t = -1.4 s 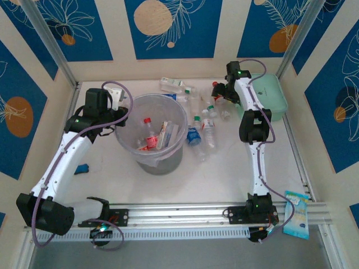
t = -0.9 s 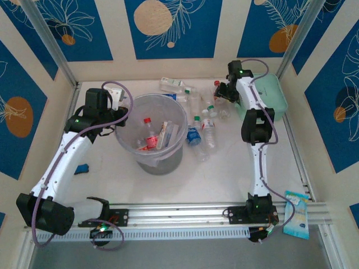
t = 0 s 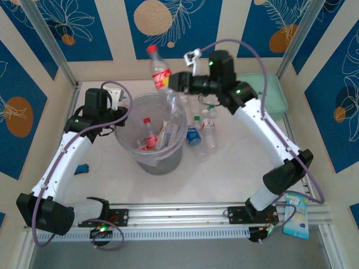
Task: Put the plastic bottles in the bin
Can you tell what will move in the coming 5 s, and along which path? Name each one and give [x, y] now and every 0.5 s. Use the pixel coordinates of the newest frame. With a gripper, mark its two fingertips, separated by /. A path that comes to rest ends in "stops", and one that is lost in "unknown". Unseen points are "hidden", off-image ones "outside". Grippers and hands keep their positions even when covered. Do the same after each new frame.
translucent grey bin: [153, 134] [152, 134] [152, 133] [152, 133] [152, 133] [151, 133] [144, 131] [130, 128] [123, 127] stops
red-capped cola bottle: [165, 82] [157, 104] [149, 126] [144, 136] [143, 140] [142, 141] [134, 139] [120, 138] [114, 138] stops
robot's left gripper: [122, 111]/[124, 111] [122, 111]/[125, 111] [122, 111]/[125, 111] [122, 111]/[125, 111] [122, 111]/[124, 111] [122, 111]/[124, 111] [112, 111]/[114, 111] [94, 115]/[96, 114] [84, 118]/[86, 118] [85, 118]/[87, 117] [87, 116]/[89, 115]
robot's right gripper: [166, 81]/[172, 82] [150, 113]/[156, 113] [147, 117]/[162, 116] [152, 108]/[158, 107] [137, 132]/[141, 130] [139, 115]/[145, 112] [195, 81]/[205, 81] [197, 90]/[209, 90] [203, 101]/[217, 100] [206, 103]/[221, 104] [206, 103]/[218, 103]

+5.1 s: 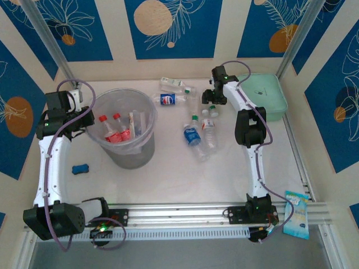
translucent grey bin: [123, 127] [136, 130] [149, 132] [152, 132] [152, 132] [151, 132] [151, 132] [150, 132] [144, 134] [138, 132] [138, 133]
red-capped cola bottle: [114, 138] [127, 138] [139, 139] [142, 139] [143, 139] [144, 138] [144, 137] [142, 138] [137, 140] [131, 139] [132, 140]
clear bottle with green neck band: [210, 102] [204, 92] [199, 81] [181, 97] [160, 120] [143, 139] [145, 141] [149, 146] [144, 150] [139, 148] [139, 149]
robot's left gripper: [88, 115]/[90, 115] [104, 112]/[106, 112] [123, 110]/[125, 110] [123, 109]/[125, 110] [123, 110]/[125, 110] [123, 110]/[124, 110] [122, 110]/[124, 110] [120, 111]/[122, 111] [112, 115]/[114, 115] [103, 118]/[105, 118] [104, 118]/[106, 118]
robot's right gripper: [206, 103]/[217, 103] [215, 91]/[225, 91] [205, 78]/[214, 79] [159, 101]/[166, 99] [146, 124]/[155, 122] [142, 143]/[150, 140] [144, 137]/[156, 132] [149, 120]/[163, 114] [194, 96]/[211, 94] [201, 99]/[217, 99] [197, 101]/[210, 101]

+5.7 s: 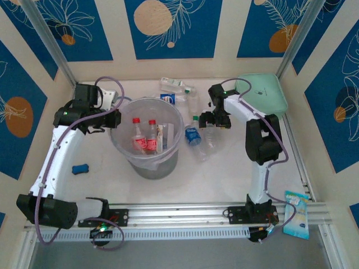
translucent grey bin: [148, 137] [148, 137] [151, 137] [157, 139] [160, 139] [160, 139] [160, 139] [160, 139] [161, 139] [160, 138] [155, 134]
red-capped cola bottle: [140, 143] [140, 143] [143, 142] [148, 143] [150, 144] [150, 144] [150, 145] [149, 145] [149, 145] [148, 145] [143, 143]
clear bottle with green neck band: [148, 153] [148, 153] [151, 153] [157, 154] [159, 155] [159, 155] hidden hidden hidden hidden hidden
white-capped bottle with red and white label: [210, 132] [211, 131] [220, 118] [213, 99] [179, 107] [156, 130] [157, 137] [160, 139] [162, 140] [161, 139] [155, 136]
robot's left gripper: [118, 118]/[119, 118] [118, 118]/[120, 118] [123, 116]/[125, 116] [131, 115]/[132, 115] [133, 116]/[134, 116] [132, 116]/[134, 117] [133, 116]/[134, 117] [133, 116]/[134, 117] [133, 116]/[134, 116] [132, 116]/[134, 116] [121, 115]/[122, 115]
robot's right gripper: [204, 128]/[221, 128] [206, 125]/[219, 125] [216, 114]/[226, 115] [219, 87]/[227, 89] [168, 91]/[175, 89] [153, 128]/[160, 126] [151, 126]/[167, 121] [150, 130]/[155, 128] [149, 129]/[155, 126] [192, 103]/[205, 101] [196, 127]/[214, 128]

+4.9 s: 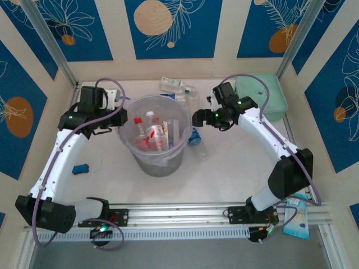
white-capped bottle with blue label: [196, 143] [194, 143] [198, 126] [202, 109] [206, 92] [192, 107] [178, 121] [170, 129] stops
robot's left gripper: [124, 115]/[125, 115] [117, 117]/[118, 117] [117, 117]/[118, 117] [121, 115]/[122, 115] [128, 115]/[129, 115] [130, 115]/[131, 115] stops
robot's right gripper: [197, 123]/[215, 124] [186, 144]/[202, 143] [188, 143]/[198, 142] [196, 128]/[204, 128] [204, 97]/[211, 98] [165, 109]/[173, 108] [163, 124]/[177, 121] [166, 113]/[178, 109] [165, 116]/[171, 113] [167, 115]/[180, 109] [184, 94]/[201, 91]

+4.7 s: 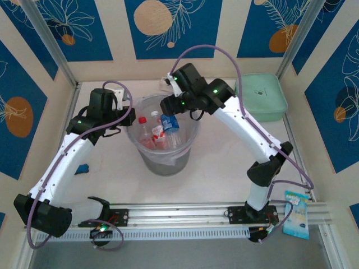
translucent grey bin: [163, 134] [162, 134] [162, 134] [162, 134] [163, 135] [164, 135] [169, 132] [175, 131] [177, 132] stops
red-capped cola bottle: [149, 142] [149, 142] [148, 143] [148, 143] [149, 144] [150, 143] [155, 141] [160, 140] [162, 140] stops
white-capped bottle with red and white label: [160, 136] [159, 136] [159, 136] [159, 136] [160, 137] [161, 137] [166, 134] [171, 133] [173, 133] stops
white-capped bottle with blue label: [171, 128] [171, 127] [170, 128] [170, 129] [171, 129] [172, 129] [177, 126] [181, 125] [182, 125] stops
square clear bottle with green neck band: [194, 108] [194, 108] [194, 108] [195, 108] [197, 109] [215, 98] [211, 90] [193, 99] [190, 109] [193, 112] [189, 121]
robot's left gripper: [133, 113]/[134, 113] [132, 113]/[133, 113] [131, 114]/[133, 114] [131, 115]/[132, 115] [132, 115]/[133, 115] [134, 114]/[136, 114] [139, 110]/[140, 110] [146, 110]/[148, 109] [145, 110]/[146, 110] [145, 110]/[146, 110] [151, 108]/[152, 108]
robot's right gripper: [167, 107]/[181, 101] [197, 94]/[217, 95] [191, 104]/[209, 106] [188, 112]/[204, 113] [194, 113]/[204, 113] [213, 98]/[224, 99] [214, 96]/[224, 97] [181, 103]/[192, 101] [185, 115]/[201, 111] [192, 92]/[209, 88] [189, 87]/[200, 84]

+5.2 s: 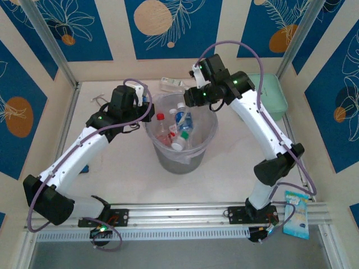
translucent grey bin: [181, 132] [181, 132] [182, 131] [185, 132] [191, 134] [195, 139] [202, 140] stops
red-capped cola bottle: [164, 138] [165, 138] [166, 137] [168, 138] [174, 142] [178, 146] [184, 146] stops
white-capped bottle with red and white label: [176, 133] [177, 133] [178, 133] [180, 133] [186, 136] [190, 140] [197, 141] stops
white-capped bottle with blue label: [186, 126] [188, 125] [190, 125] [192, 124] [199, 129] [204, 133] [211, 135] stops
square clear bottle with green neck band: [186, 127] [187, 130] [188, 134] [192, 136] [199, 140] [200, 140] [205, 141] stops
robot's left gripper: [152, 108]/[153, 108] [152, 108]/[153, 108] [153, 107]/[155, 107] [156, 107]/[157, 107] [162, 109]/[163, 109] [169, 113]/[170, 113] [178, 112]/[181, 112] [157, 90]/[176, 95] [140, 100]/[155, 92] [144, 102]/[154, 88] [151, 102]/[159, 88]
robot's right gripper: [188, 100]/[198, 98] [190, 108]/[204, 104] [192, 125]/[202, 120] [185, 126]/[194, 123] [187, 120]/[197, 119] [202, 116]/[208, 116] [204, 104]/[212, 106] [222, 98]/[234, 101] [231, 115]/[243, 120] [241, 125]/[252, 131] [247, 127]/[257, 135]

